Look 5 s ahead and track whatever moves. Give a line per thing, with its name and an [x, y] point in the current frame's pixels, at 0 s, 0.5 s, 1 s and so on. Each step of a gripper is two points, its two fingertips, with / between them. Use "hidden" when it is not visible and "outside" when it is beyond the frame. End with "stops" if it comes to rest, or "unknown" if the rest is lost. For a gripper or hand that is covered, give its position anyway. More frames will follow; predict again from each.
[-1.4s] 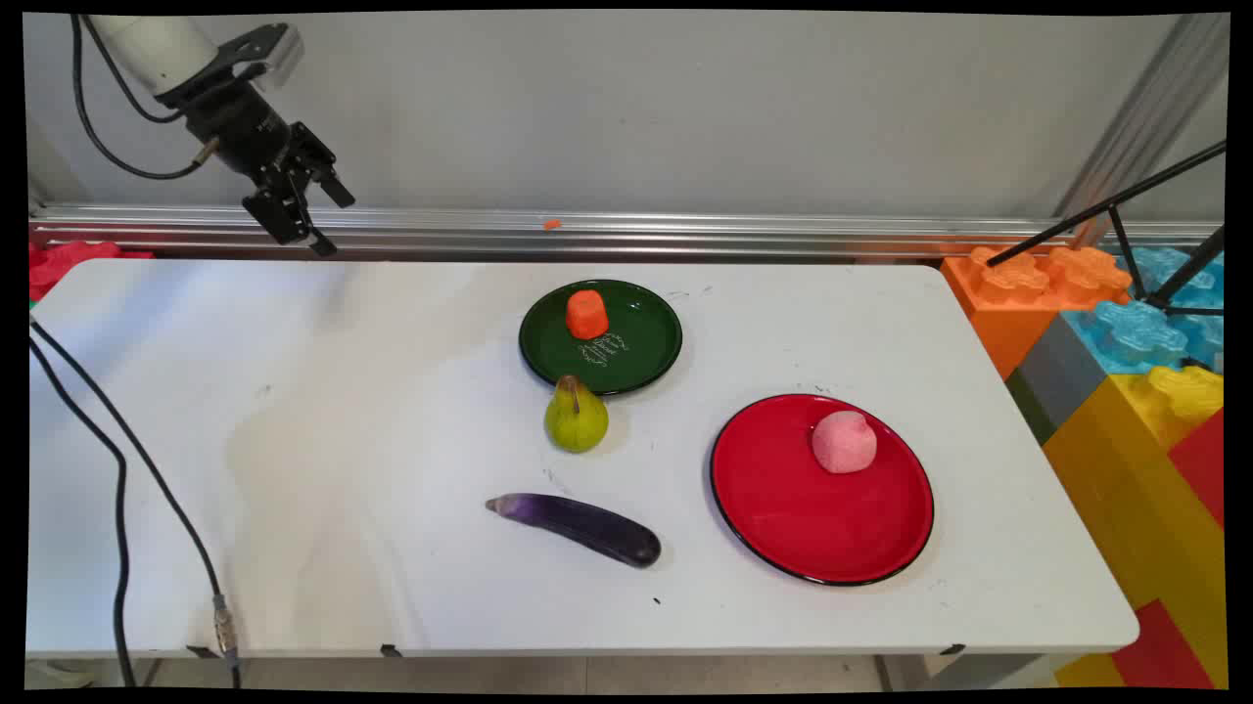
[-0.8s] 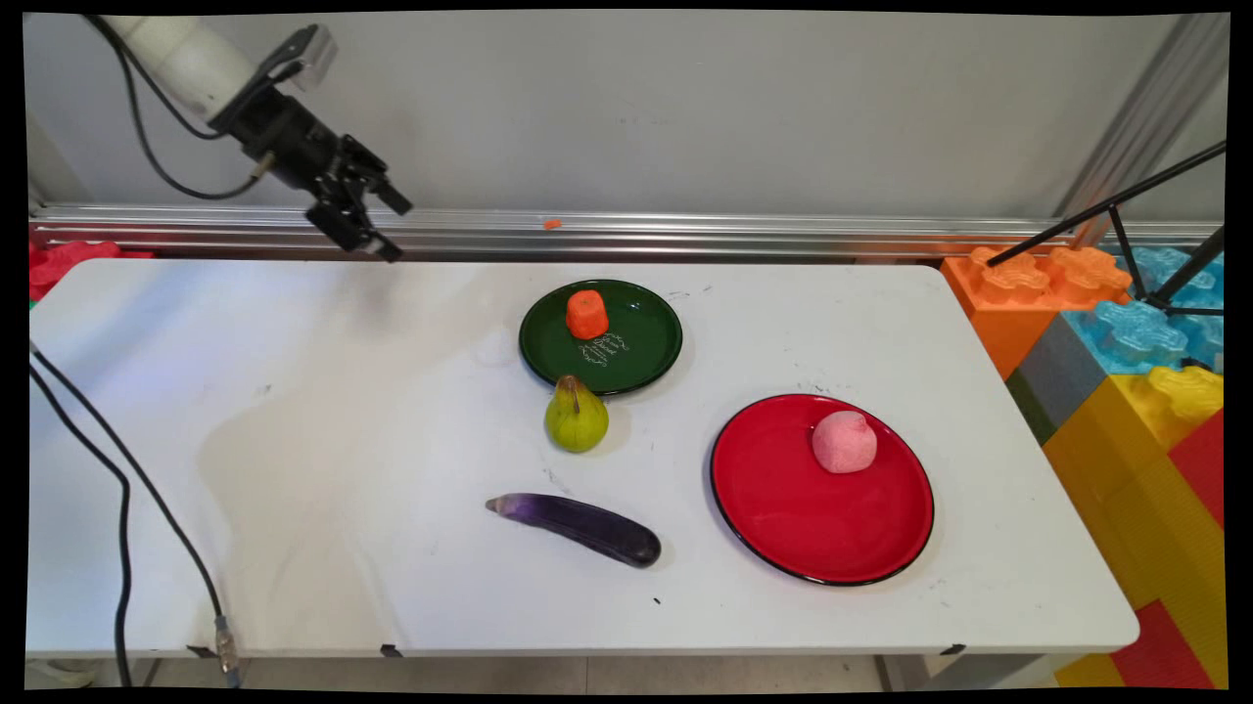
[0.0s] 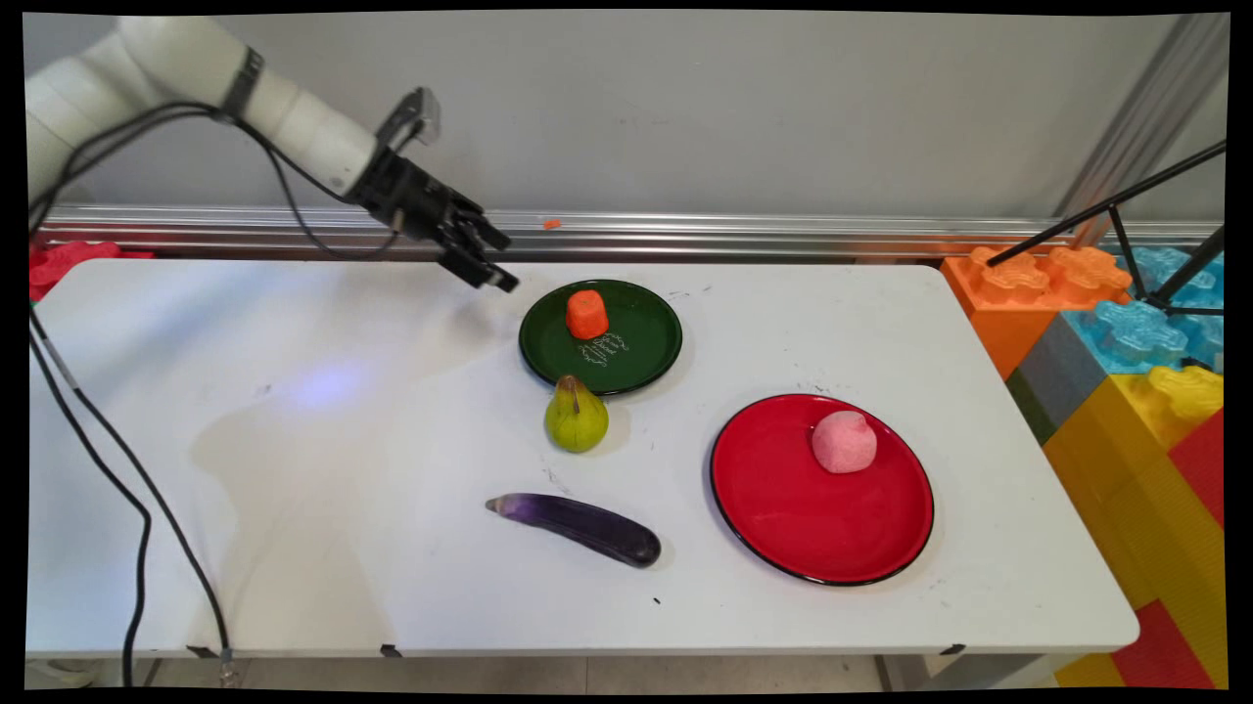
orange bell pepper: [587, 315] [587, 315] [587, 315] [591, 317] [594, 320] [612, 319] [641, 315] [659, 333] [664, 376] [669, 418] [663, 434]
robot gripper: [511, 286]/[505, 244] [543, 301]/[533, 262] [576, 317]/[560, 280] [584, 321]/[571, 289] [592, 325]/[581, 299] [611, 324]/[603, 300] [638, 321]/[632, 294] [654, 339]/[652, 311] [658, 381]/[660, 352] [661, 422]/[667, 392] [654, 440]/[663, 409]

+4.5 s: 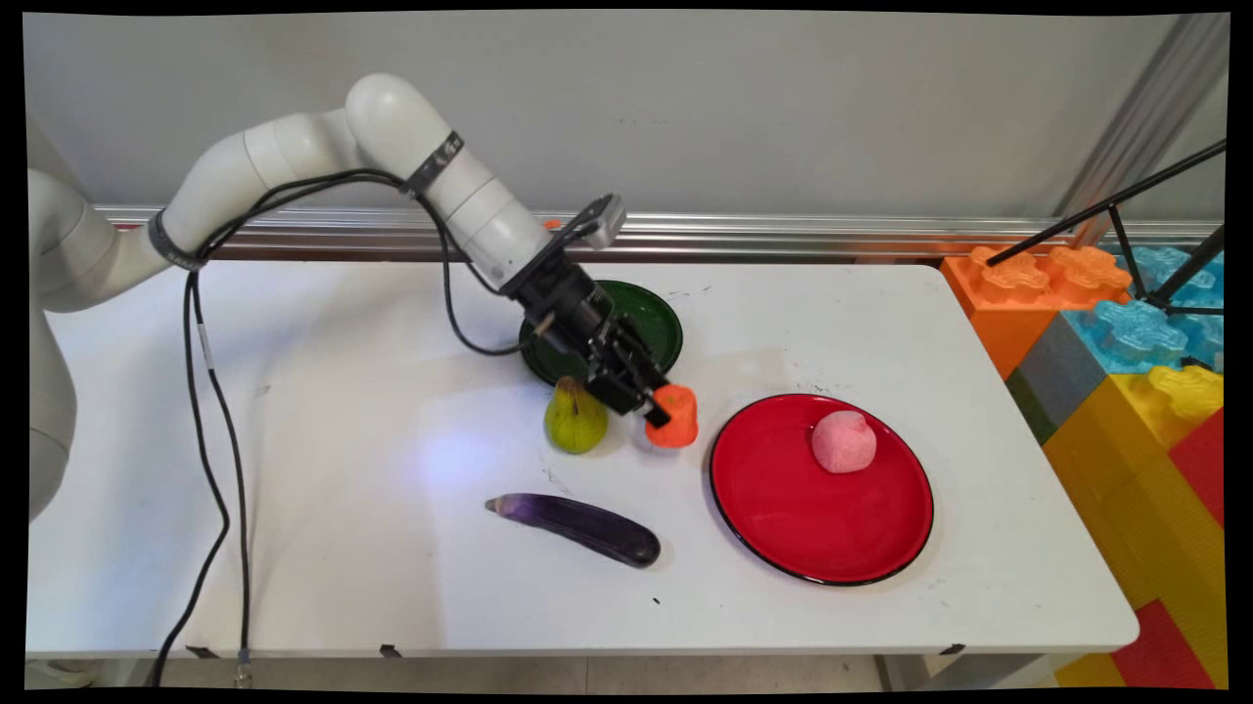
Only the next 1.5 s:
orange bell pepper: [670, 417] [663, 433] [657, 450] [652, 463]
robot gripper: [662, 420]/[668, 391] [655, 439]/[663, 408] [648, 457]/[659, 425] [642, 471]/[656, 438]

